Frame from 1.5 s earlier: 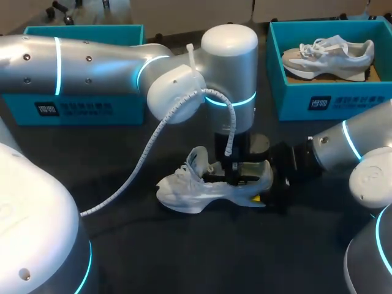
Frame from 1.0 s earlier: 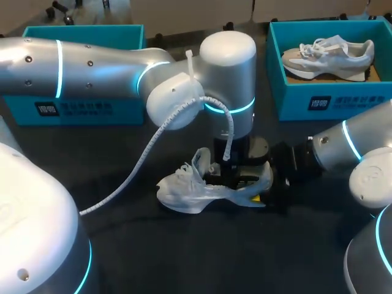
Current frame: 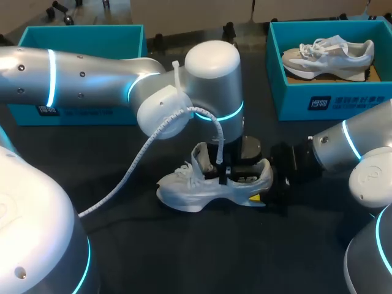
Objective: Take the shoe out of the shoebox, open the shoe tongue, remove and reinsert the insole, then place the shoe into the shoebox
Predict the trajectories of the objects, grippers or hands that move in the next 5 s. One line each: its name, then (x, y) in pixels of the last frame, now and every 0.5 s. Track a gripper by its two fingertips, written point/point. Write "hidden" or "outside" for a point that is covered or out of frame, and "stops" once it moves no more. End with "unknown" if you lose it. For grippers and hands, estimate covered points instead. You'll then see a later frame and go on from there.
blue and black insole: (216, 184) (216, 181) (216, 178) (217, 175) (217, 175) (222, 176) (224, 177) (225, 177) (225, 177) (226, 177) (232, 169)
robot's left gripper: (228, 183)/(228, 184) (227, 172)/(227, 173) (225, 168)/(225, 168) (222, 165)/(222, 166) (224, 165)/(225, 166) (233, 171)/(233, 172) (236, 164)/(237, 174) (243, 166)/(242, 178) (246, 166)/(245, 179) (251, 174)/(251, 178) (255, 168)/(255, 170)

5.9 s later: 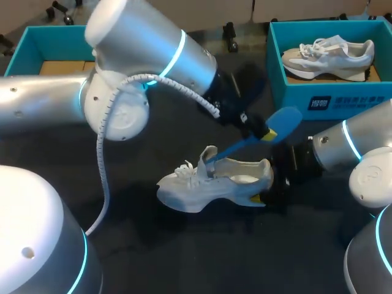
blue and black insole: (248, 140) (255, 127) (260, 112) (258, 93) (252, 93) (242, 82) (232, 72) (224, 65) (221, 75) (219, 83) (219, 83)
robot's left gripper: (273, 135)/(273, 136) (280, 110)/(281, 111) (289, 84)/(290, 84) (281, 65)/(282, 65) (279, 59)/(280, 59) (278, 30)/(278, 29) (258, 22)/(259, 20) (234, 14)/(233, 13) (228, 38)/(228, 36) stops

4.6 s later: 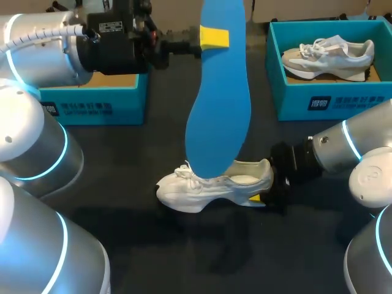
robot's right gripper: (251, 199)/(250, 176) (251, 200)/(250, 176) (253, 202)/(252, 176) (258, 201)/(258, 174) (263, 195)/(263, 168) (265, 194)/(266, 166) (266, 195)/(267, 168) (261, 184)/(261, 157) (257, 186)/(257, 159) stops

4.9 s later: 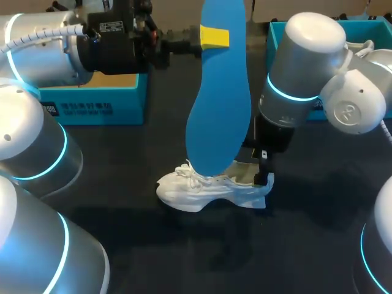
white sneaker: (214, 183) (214, 183) (214, 183) (214, 183) (214, 184) (217, 181) (219, 178) (221, 178) (225, 175) (229, 170) (220, 172)
robot's right gripper: (257, 186)/(256, 159) (256, 176)/(255, 150) (244, 171)/(241, 147) (236, 177)/(234, 154) (232, 178)/(231, 170) (234, 175)/(234, 174) (239, 175)/(239, 174) (242, 177)/(242, 176) (243, 175)/(244, 175) (240, 176)/(241, 176) (232, 177)/(234, 177)

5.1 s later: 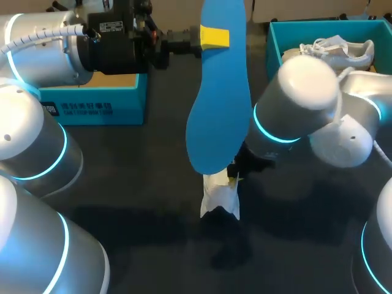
robot's right gripper: (231, 179)/(232, 179) (224, 182)/(233, 182) (212, 175)/(242, 179) (220, 170)/(250, 175) (226, 153)/(252, 162) (241, 136)/(260, 149) (258, 126)/(264, 141) (268, 111)/(269, 130) (268, 110)/(269, 129) (268, 109)/(269, 128) (269, 100)/(268, 125)

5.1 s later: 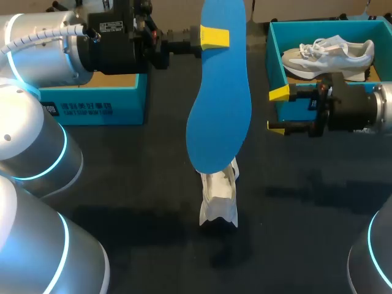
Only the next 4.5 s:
blue and black insole: (219, 82) (218, 72) (213, 76) (207, 78) (204, 77) (206, 80) (210, 85) (210, 87) (211, 101) (213, 113)
robot's left gripper: (229, 40)/(229, 39) (222, 38)/(222, 38) (216, 55)/(215, 56) (209, 66)/(209, 68) (208, 65)/(207, 67) (209, 72)/(209, 75) (210, 83)/(210, 86) (210, 94)/(210, 96) (208, 117)/(208, 118) (217, 134)/(217, 135)
robot's right gripper: (269, 99)/(268, 124) (269, 99)/(268, 124) (269, 99)/(268, 124) (269, 99)/(267, 124) (269, 99)/(267, 124) (269, 99)/(267, 124) (269, 99)/(267, 124) (269, 99)/(267, 124) (267, 95)/(266, 121) (255, 87)/(253, 113)

